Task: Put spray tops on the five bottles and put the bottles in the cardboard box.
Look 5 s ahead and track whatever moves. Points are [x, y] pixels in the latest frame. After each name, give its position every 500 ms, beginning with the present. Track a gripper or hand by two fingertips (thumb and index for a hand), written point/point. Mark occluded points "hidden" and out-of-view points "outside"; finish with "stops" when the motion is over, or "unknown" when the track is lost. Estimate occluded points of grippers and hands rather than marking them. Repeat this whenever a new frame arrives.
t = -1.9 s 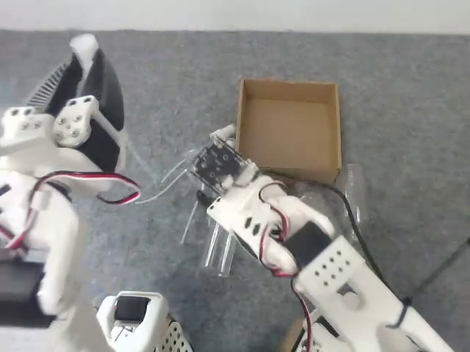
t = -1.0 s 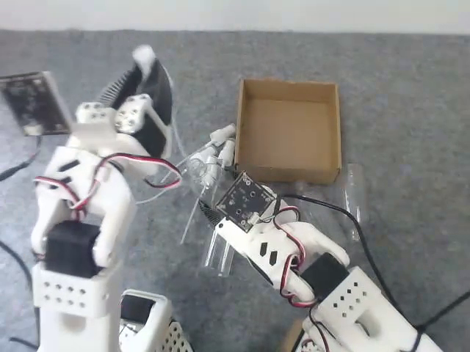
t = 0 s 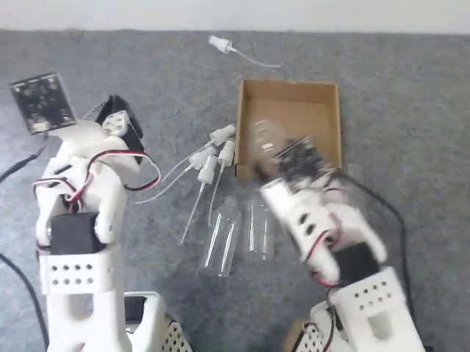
left gripper: [110, 96]/[116, 95] [148, 86]/[161, 84] [183, 75]/[201, 71] [209, 67]/[229, 62] [209, 71]/[230, 68] [201, 70]/[220, 67] [173, 64]/[194, 63] [160, 86]/[183, 90] [171, 118]/[195, 127] [192, 121]/[215, 129] [207, 123]/[228, 130]
right gripper: [256, 166]/[292, 149] [324, 180]/[357, 170] [364, 192]/[395, 186] [361, 197]/[393, 189] [361, 197]/[393, 189] [361, 197]/[393, 189] [360, 200]/[393, 193] [355, 211]/[389, 203] [350, 222]/[383, 213] stops

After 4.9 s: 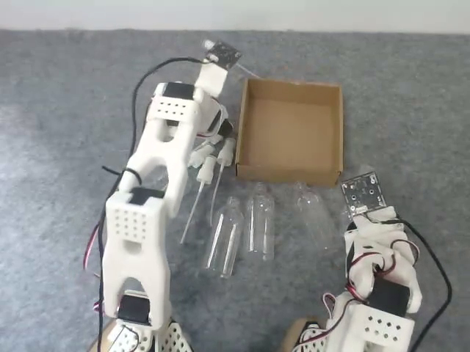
white spray top with tube: [208, 142] hidden hidden hidden hidden [143, 116] [137, 107] [145, 111] [140, 114] [149, 123] [174, 138]
clear plastic bottle: hidden hidden hidden [307, 186] [264, 190] [216, 204] [209, 219] [210, 219] [210, 219] [213, 216] [222, 210]
left gripper: [208, 123]/[231, 131] [204, 120]/[218, 127] [194, 118]/[207, 123] [183, 117]/[198, 119] [158, 100]/[177, 99] [123, 80]/[145, 74] [111, 75]/[133, 68] [121, 80]/[143, 72] [114, 81]/[137, 73] [126, 91]/[149, 85] [155, 110]/[177, 106]
right gripper: [350, 224]/[383, 214] [350, 224]/[383, 214] [327, 212]/[361, 197] [298, 198]/[333, 176] [246, 200]/[279, 173] [199, 217]/[230, 186] [191, 230]/[220, 196] [191, 230]/[217, 195] [191, 230]/[217, 195] [194, 227]/[221, 193] [201, 219]/[231, 188]

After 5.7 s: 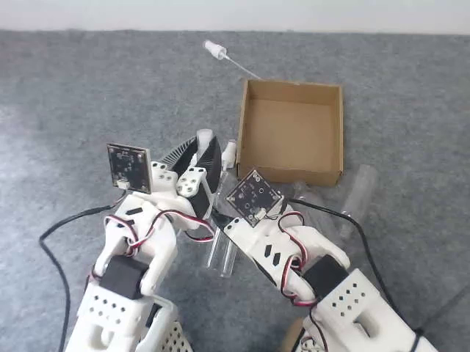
white spray top with tube: [209, 158] [213, 159] [217, 160] [221, 155] [235, 143] [248, 100] [233, 92] [212, 95] [207, 103] [214, 114] [210, 126]
clear plastic bottle: [234, 202] [238, 200] [242, 198] [247, 194] [257, 181] [264, 144] [250, 138] [232, 142] [225, 149] [226, 157] [220, 165]
left gripper: [196, 136]/[216, 136] [199, 137]/[219, 138] [203, 138]/[222, 139] [199, 138]/[237, 148] [192, 140]/[237, 151] [193, 145]/[236, 156] [197, 145]/[237, 158] [202, 144]/[238, 159] [204, 144]/[239, 160] [205, 144]/[240, 160] [203, 148]/[239, 161]
right gripper: [211, 209]/[245, 181] [215, 205]/[248, 179] [219, 202]/[251, 178] [221, 195]/[255, 171] [232, 180]/[267, 158] [241, 140]/[277, 121] [228, 135]/[264, 117] [209, 141]/[244, 121] [202, 147]/[237, 126] [203, 152]/[238, 130] [193, 164]/[230, 138]

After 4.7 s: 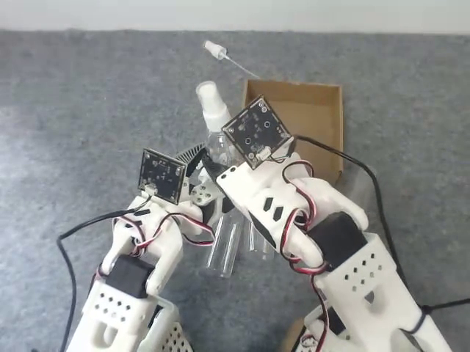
white spray top with tube: [217, 118] [209, 128] [205, 132] [204, 131] [202, 130] [202, 129] [206, 127] stops
clear plastic bottle: [227, 160] [219, 166] [217, 169] [217, 165] [216, 162] [215, 159] stops
left gripper: [206, 144]/[241, 160] [202, 149]/[239, 162] [199, 150]/[239, 163] stops
right gripper: [203, 154]/[238, 132] [193, 166]/[229, 139] [192, 169]/[225, 140] [190, 165]/[225, 134] [188, 162]/[224, 128] [187, 157]/[225, 121] [189, 149]/[231, 112] [186, 145]/[227, 109] [185, 143]/[220, 112] [186, 147]/[221, 115] [186, 146]/[219, 117]

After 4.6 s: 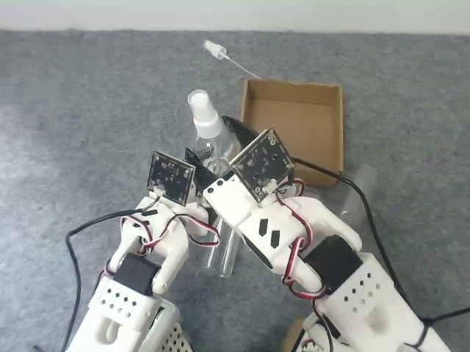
white spray top with tube: [210, 126] [206, 126] [216, 99] [224, 81] [231, 76] [248, 66] [301, 75] hidden hidden hidden hidden
clear plastic bottle: [220, 156] [217, 156] [215, 139] [215, 129] [221, 126] [239, 118] [263, 122] [278, 131] [325, 143] hidden hidden
left gripper: [199, 150]/[244, 157] [197, 150]/[242, 157] [195, 147]/[238, 160] [195, 145]/[236, 162] [202, 145]/[243, 164] [217, 146]/[256, 170] [208, 142]/[244, 155] [206, 140]/[239, 150] [206, 140]/[239, 150] [162, 112]/[197, 113] [114, 105]/[144, 102]
right gripper: [186, 148]/[222, 116] [186, 146]/[218, 117] [192, 122]/[227, 104] [197, 105]/[234, 94] [205, 100]/[241, 90] [223, 94]/[260, 82] [248, 94]/[283, 84] [264, 100]/[300, 91] [314, 108]/[351, 104] [355, 156]/[402, 152] [352, 194]/[397, 181]

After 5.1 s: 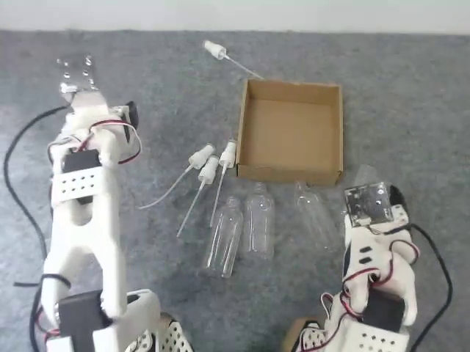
left gripper: [104, 105]/[133, 101] [115, 132]/[144, 127] [129, 163]/[160, 159] [144, 193]/[175, 192] [148, 205]/[179, 204] [149, 212]/[180, 212] [150, 219]/[181, 219] stops
right gripper: [350, 202]/[394, 186] [344, 213]/[378, 205] [341, 223]/[375, 215] [338, 233]/[372, 225] stops
hand on the right: outside outside outside outside outside outside outside outside outside [235, 37]/[217, 47] [208, 35]/[193, 37]

